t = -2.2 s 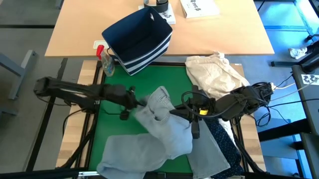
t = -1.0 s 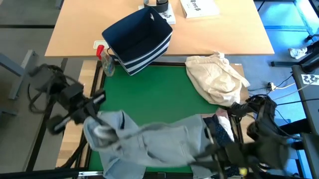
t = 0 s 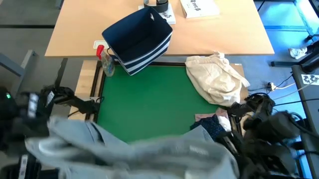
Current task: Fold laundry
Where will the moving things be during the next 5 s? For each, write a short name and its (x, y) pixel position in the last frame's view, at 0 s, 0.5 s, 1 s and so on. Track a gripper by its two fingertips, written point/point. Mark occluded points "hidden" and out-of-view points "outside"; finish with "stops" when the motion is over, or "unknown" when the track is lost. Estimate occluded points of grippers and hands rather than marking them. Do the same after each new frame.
light blue jeans: (137, 157) (134, 106) (122, 81) (127, 91) (141, 103) (144, 112) (146, 119) (148, 120) (150, 118) (151, 113) (150, 107)
navy striped fabric basket: (139, 40) (139, 40) (139, 40) (139, 40) (139, 40) (139, 40) (139, 40) (140, 39) (142, 36) (145, 32) (145, 28)
robot's left gripper: (37, 142)/(37, 143) (60, 47)/(61, 47) (46, 3)/(47, 4) (62, 22)/(62, 23) (93, 61)/(93, 62) (112, 77)/(112, 77) (127, 87)/(127, 87) (134, 72)/(134, 72) (142, 63)/(142, 64) (144, 60)/(144, 60) (132, 43)/(133, 43)
robot's right gripper: outside (173, 88)/(173, 87) (185, 54)/(185, 53) (193, 49)/(193, 48) (192, 55)/(193, 55) (187, 65)/(187, 64) (187, 84)/(187, 83) (197, 73)/(198, 73) (194, 70)/(195, 70) (197, 68)/(198, 67) (190, 58)/(190, 58)

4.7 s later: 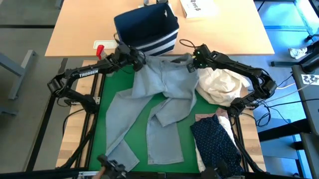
robot's left gripper: (138, 52)/(138, 52) (132, 44)/(133, 45) (130, 41)/(133, 45) (135, 57)/(137, 61) (137, 91)/(139, 95) (125, 113)/(127, 118) (123, 116)/(125, 121) (131, 119)/(132, 124) (131, 120)/(132, 125) (128, 134)/(128, 139) (111, 156)/(113, 160)
robot's right gripper: (195, 64)/(195, 64) (187, 57)/(188, 57) (184, 54)/(191, 51) (172, 79)/(176, 74) (170, 113)/(173, 106) (175, 132)/(179, 128) (172, 134)/(173, 133) (175, 156)/(175, 156) (187, 173)/(189, 172) (183, 171)/(187, 169) (176, 156)/(178, 151)

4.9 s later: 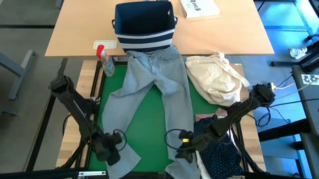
robot's left gripper: (117, 151)/(119, 156) (107, 157)/(110, 160) (106, 154)/(111, 158) (110, 159)/(110, 159) (112, 157)/(112, 158) (119, 151)/(119, 152) (124, 152)/(124, 152) (111, 162)/(111, 169) (109, 157)/(110, 163) (120, 158)/(121, 163) (110, 152)/(111, 157)
robot's right gripper: (175, 158)/(177, 153) (178, 153)/(179, 148) (177, 152)/(179, 147) (169, 154)/(169, 148) (146, 159)/(147, 156) (127, 162)/(128, 161) (122, 168)/(122, 167) (125, 171)/(126, 170) (137, 177)/(137, 176) (126, 137)/(126, 137) (144, 134)/(144, 134)

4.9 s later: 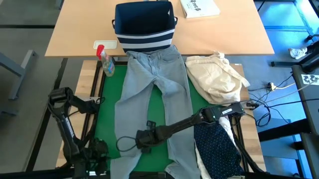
robot's left gripper: (109, 153)/(110, 158) (117, 155)/(119, 160) (117, 174)/outside (117, 156)/(119, 161) (127, 149)/(127, 155) (118, 155)/(117, 161) (108, 176)/outside outside (113, 169)/(114, 174) outside outside
robot's right gripper: (144, 136)/(144, 135) (139, 131)/(139, 131) (139, 130)/(139, 130) (138, 130)/(138, 130) (136, 135)/(136, 134) (131, 135)/(131, 134) (131, 134)/(131, 134) (131, 136)/(131, 135) (131, 136)/(132, 136) (132, 136)/(132, 136) (131, 140)/(131, 139)

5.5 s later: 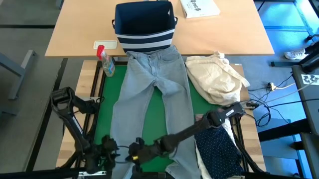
robot's left gripper: (119, 150)/(120, 156) (123, 145)/(124, 150) (124, 144)/(125, 149) (125, 144)/(127, 149) (128, 131)/(131, 136) (126, 128)/(128, 132) (115, 147)/(115, 153) (112, 153)/(113, 158) (115, 152)/(117, 157) (118, 149)/(120, 153) (127, 143)/(129, 147)
robot's right gripper: (125, 158)/(125, 158) (128, 162)/(128, 162) (146, 176)/(146, 176) (130, 174)/(130, 174) (132, 164)/(132, 163) (150, 170)/(150, 170) (138, 155)/(138, 154) (143, 152)/(146, 145) (136, 157)/(136, 155) stops

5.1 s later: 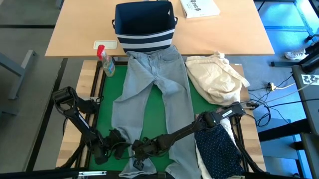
light blue jeans: (155, 110) (153, 111) (152, 112) (151, 113) (151, 113) (151, 113) (151, 113) (151, 114) (150, 115) stops
robot's left gripper: (128, 142)/(130, 146) (115, 165)/(115, 166) (106, 162)/(106, 164) (94, 169)/(93, 175) (108, 164)/(106, 170) (108, 164)/(106, 169) (108, 164)/(106, 169) (108, 163)/(106, 169) (108, 162)/(107, 167) (109, 160)/(108, 165) (128, 135)/(127, 140)
robot's right gripper: (134, 157)/(135, 156) (128, 161)/(128, 160) (127, 163)/(129, 161) (130, 171)/(132, 165) outside outside/(174, 174) (173, 176)/(175, 170) outside outside outside (173, 141)/(173, 135)

